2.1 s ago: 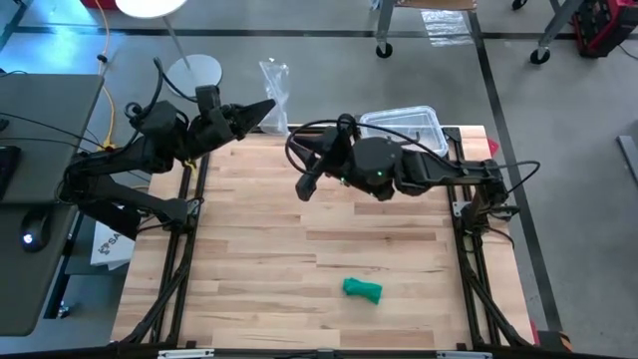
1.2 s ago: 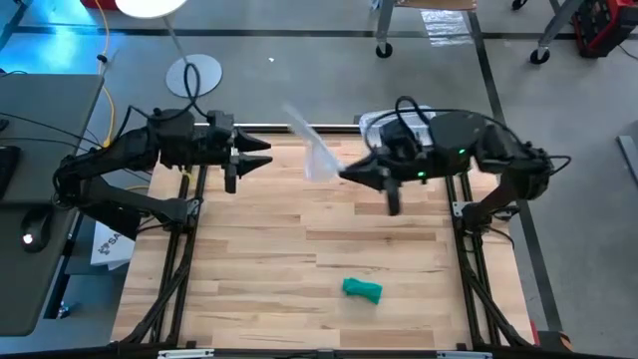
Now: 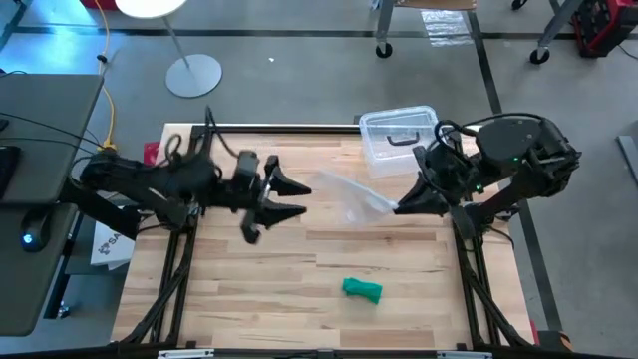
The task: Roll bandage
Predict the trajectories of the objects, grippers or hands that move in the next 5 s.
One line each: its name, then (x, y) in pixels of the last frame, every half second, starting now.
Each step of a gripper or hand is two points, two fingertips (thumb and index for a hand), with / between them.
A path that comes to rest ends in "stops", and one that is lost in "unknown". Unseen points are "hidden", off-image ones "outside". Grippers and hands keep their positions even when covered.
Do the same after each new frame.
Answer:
clear plastic zip bag: (353, 197) (342, 205) (336, 222) (331, 217) (332, 223) (333, 221) (330, 214) (329, 221) (332, 235) (331, 238) (326, 244)
robot's left gripper: (310, 192)/(306, 210) (298, 170)/(303, 193) (332, 198)/(333, 219) (305, 182)/(306, 198) (330, 206)/(330, 225) (334, 215)/(334, 216) (341, 207)/(342, 220) (330, 206)/(332, 225) (331, 222)/(331, 222) (327, 220)/(327, 220) (327, 231)/(327, 231)
robot's right gripper: (392, 210)/(392, 210) (386, 207)/(386, 207) (376, 214)/(376, 214) (374, 212)/(374, 212) (369, 216)/(369, 216) (368, 216)/(368, 216) (365, 218)/(365, 218) (369, 229)/(369, 229) (368, 222)/(368, 221) (380, 229)/(381, 215) (375, 234)/(376, 220)

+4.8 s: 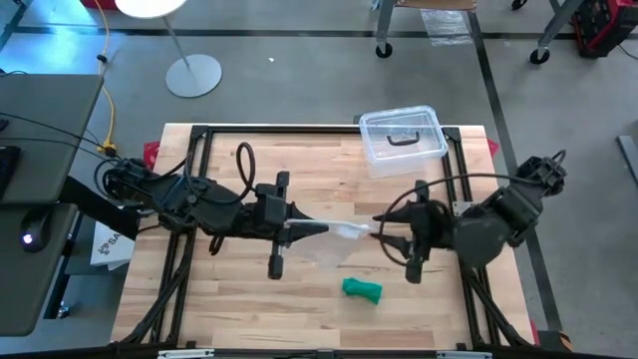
clear plastic zip bag: (329, 242) (322, 246) (320, 249) (317, 251) (319, 248) (325, 239) (326, 232) (324, 228) (322, 225) (331, 224) (351, 223)
robot's left gripper: (327, 226)/(327, 227) (325, 234)/(325, 234) (323, 232)/(323, 232) (324, 230)/(324, 230) (323, 230)/(323, 230) (322, 227)/(322, 227) (325, 216)/(325, 216) (335, 213)/(335, 213) (326, 211)/(326, 212) (315, 206)/(315, 217) (290, 200)/(292, 211)
robot's right gripper: (371, 233)/(373, 219) (365, 235)/(364, 220) (341, 234)/(340, 233) (336, 238)/(336, 233) (333, 244)/(332, 233) (326, 248)/(326, 244) (334, 240)/(337, 222) (330, 213)/(331, 212) (347, 227)/(347, 227) (356, 218)/(356, 218) (378, 221)/(378, 221)

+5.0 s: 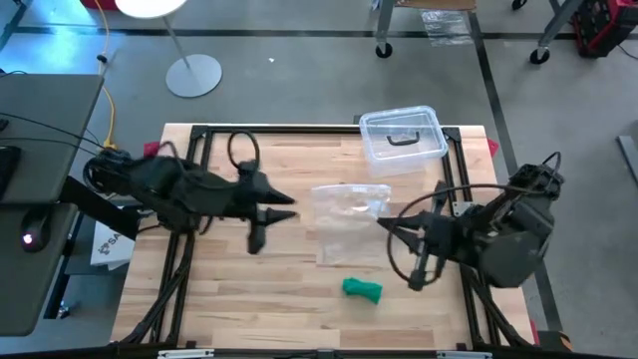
clear plastic zip bag: (351, 223) (344, 221) (337, 219) (328, 221) (319, 224) (315, 225) (315, 225) (315, 225) (316, 233) (317, 239) (321, 236)
robot's left gripper: (290, 200)/(292, 211) (358, 209)/(356, 220) (359, 210)/(359, 211) (309, 184)/(309, 184) (320, 205)/(320, 205) (321, 207)/(321, 207) (297, 190)/(297, 190) (308, 206)/(308, 206) (303, 224)/(303, 224) (293, 234)/(293, 234) (298, 223)/(298, 223)
robot's right gripper: (378, 221)/(378, 221) (357, 208)/(357, 208) (354, 208)/(354, 208) (371, 216)/(371, 216) (344, 225)/(346, 208) (333, 214)/(333, 212) (348, 221)/(348, 220) (324, 218)/(327, 202) (334, 189)/(334, 189) (343, 198)/(343, 198) (373, 209)/(374, 193)

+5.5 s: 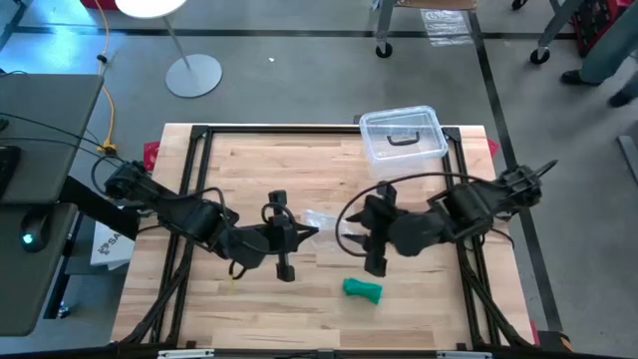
clear plastic zip bag: (329, 234) (332, 215) (364, 177) (356, 200) (354, 201) (353, 203) (352, 206) (351, 208) (351, 208) (348, 202) (324, 208)
hand on the right: outside (623, 51)/(626, 58) (561, 79)/(565, 87) (441, 40)/(445, 47) (393, 65)/(399, 73) (326, 43)/(332, 50) (259, 20)/(264, 26) (231, 6)/(236, 11) (263, 5)/(268, 9) (282, 27)/(287, 31) (287, 38)/(292, 43)
robot's left gripper: (315, 228)/(315, 228) (314, 227)/(315, 229) (285, 188)/(289, 196) (306, 175)/(307, 188) (322, 178)/(325, 198) (319, 201)/(319, 202) (294, 205)/(294, 207) (296, 179)/(300, 195) (322, 172)/(328, 194) (330, 187)/(330, 189) (302, 191)/(302, 193)
robot's right gripper: (344, 234)/(347, 220) (354, 212)/(354, 212) (397, 176)/(397, 175) (394, 191)/(394, 191) (385, 196)/(385, 196) (385, 195)/(385, 195) (383, 191)/(383, 191) (381, 189)/(381, 189) (381, 189)/(381, 189) (381, 190)/(381, 190) (396, 185)/(400, 171)

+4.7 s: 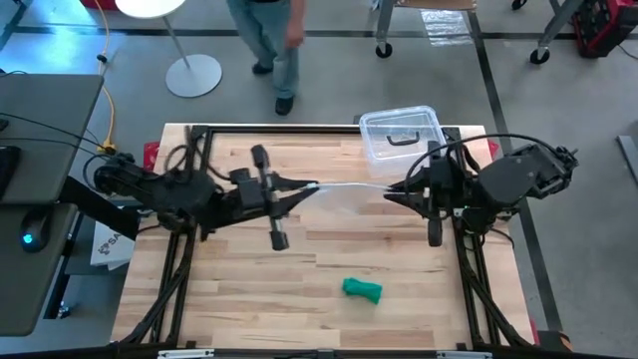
clear plastic zip bag: (346, 198) (310, 214) (310, 219) (310, 221) (310, 222) (311, 224) (310, 223) (309, 221) (310, 223) (315, 233) (317, 240)
hand on the left: outside (195, 17)/(191, 23) (158, 44)/(154, 50) (145, 59)/(141, 66) (143, 71)/(139, 78) outside outside outside outside outside outside
hand on the right: (287, 42)/(291, 47) (287, 36)/(293, 41) (234, 65)/(240, 72) (240, 96)/(246, 101) (231, 94)/(237, 99) (245, 26)/(249, 29) (243, 12)/(245, 16) (236, 13)/(238, 17) stops
robot's left gripper: (321, 186)/(321, 189) (299, 212)/(300, 214) (299, 215)/(300, 217) (299, 215)/(300, 216) (300, 217)/(300, 219) (300, 218)/(300, 220) (300, 221)/(300, 223) (300, 228)/(300, 230) stops
robot's right gripper: (383, 195)/(383, 191) (390, 208)/(390, 192) (351, 223)/(351, 207) (346, 212)/(346, 200) (337, 222)/(337, 211) (331, 222)/(330, 218) (322, 217)/(321, 214) (322, 208)/(322, 205) (322, 215)/(322, 212) (324, 215)/(324, 211) (328, 226)/(326, 213)

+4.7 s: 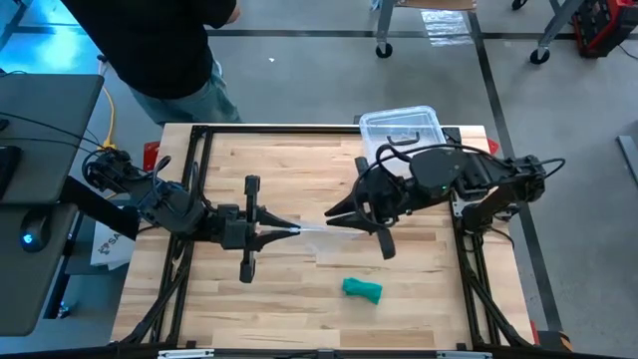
clear plastic zip bag: (317, 239) (317, 240) (315, 238) (312, 235) (304, 217) (293, 181) (298, 184) (296, 183) (306, 215) (315, 238) (313, 238)
robot's left gripper: (299, 229)/(299, 231) (299, 229)/(299, 231) (299, 229)/(299, 231) (299, 229)/(299, 231) (294, 195)/(294, 197) (265, 166)/(266, 168) (265, 174)/(265, 176) (265, 173)/(265, 175) (294, 209)/(294, 210) (299, 221)/(299, 222) (300, 223)/(300, 225)
robot's right gripper: (327, 221)/(326, 216) (328, 227)/(326, 214) (329, 230)/(326, 217) (328, 233)/(325, 219) (340, 219)/(339, 206) (355, 187)/(356, 178) (351, 161)/(351, 156) (357, 135)/(358, 131) (341, 205)/(341, 203) (314, 213)/(314, 205) (316, 219)/(315, 211)

